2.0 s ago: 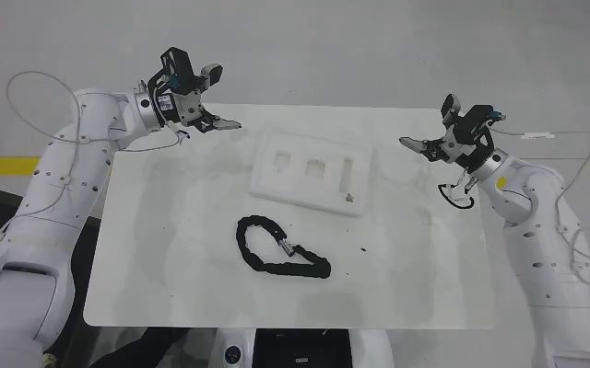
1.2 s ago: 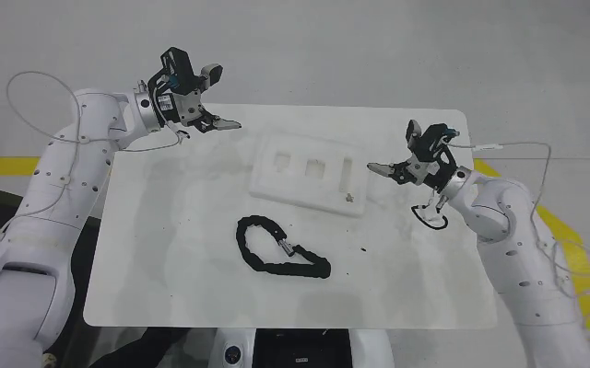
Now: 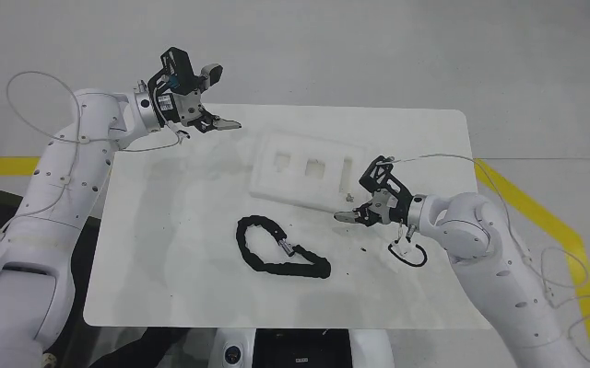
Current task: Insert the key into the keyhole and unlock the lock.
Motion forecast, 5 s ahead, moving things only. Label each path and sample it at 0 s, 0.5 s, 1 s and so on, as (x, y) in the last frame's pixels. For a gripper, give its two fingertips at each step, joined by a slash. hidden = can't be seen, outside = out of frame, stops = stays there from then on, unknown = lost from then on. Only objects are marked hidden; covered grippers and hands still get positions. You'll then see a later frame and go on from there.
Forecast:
small metal key: (349, 198) (349, 198) (349, 198) (349, 198) (349, 198) (348, 197) (346, 196) (351, 190) (348, 190) (357, 186) (370, 180)
robot's right gripper: (333, 219)/(361, 179) (330, 222)/(358, 182) (324, 223)/(355, 187) (330, 215)/(352, 193) (338, 204)/(352, 193) (343, 199)/(347, 196) (345, 196)/(346, 195) (355, 187)/(355, 186) (351, 188)/(351, 187) (363, 187)/(363, 187) (384, 178)/(385, 178)

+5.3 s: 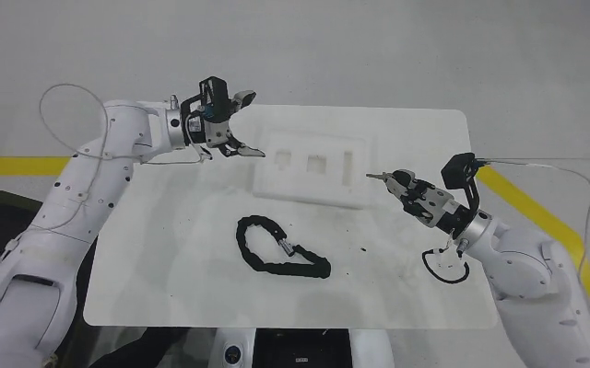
small metal key: (377, 177) (377, 177) (377, 177) (377, 177) (377, 177) (377, 177) (377, 177) (373, 179) (361, 186) (337, 198) (319, 207)
black chain lock: (279, 249) (279, 249) (279, 249) (279, 249) (279, 249) (279, 249) (279, 249) (280, 248) (282, 243) (284, 234) (285, 226)
robot's left gripper: (254, 92)/(264, 157) (294, 161)/(276, 224) (295, 190)/(266, 245) (299, 203)/(268, 257) (302, 219)/(268, 267) (300, 220)/(275, 258) (299, 228)/(279, 257) (296, 242)/(290, 249) (300, 232)/(298, 236) (306, 205)/(305, 209) (303, 198)/(303, 202)
robot's right gripper: (384, 178)/(385, 178) (384, 178)/(385, 178) (384, 178)/(385, 178) (384, 178)/(385, 178) (384, 178)/(385, 178) (384, 178)/(385, 178) (384, 178)/(385, 178) (384, 178)/(385, 178) (374, 185)/(374, 184) (338, 203)/(338, 203) (324, 207)/(324, 206)

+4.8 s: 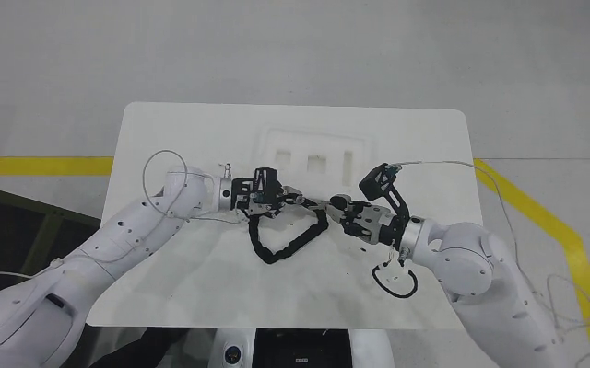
small metal key: (319, 207) (318, 208) (315, 209) (307, 201) (300, 199) (298, 199) (296, 199) stops
robot's right gripper: (324, 207)/(324, 207) (324, 207)/(324, 206) (321, 208)/(322, 208) (313, 201)/(314, 201) (308, 198)/(309, 198) (309, 197)/(310, 197) (305, 198)/(306, 198) (301, 201)/(302, 200) (301, 200)/(301, 200) (295, 201)/(299, 199) (285, 195)/(303, 190)

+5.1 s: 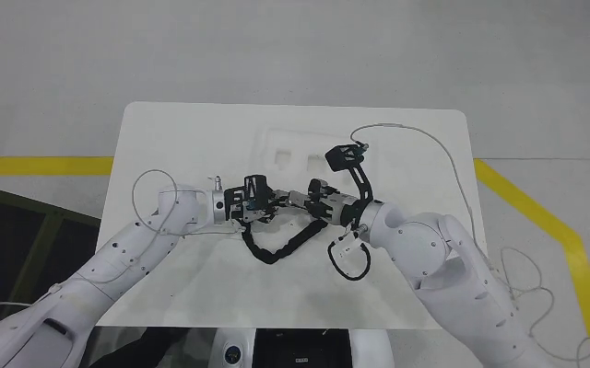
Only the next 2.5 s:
robot's right gripper: (286, 195)/(307, 190) (303, 204)/(338, 190) (305, 207)/(332, 195) (307, 200)/(307, 200) (301, 199)/(301, 199) (298, 199)/(298, 198)

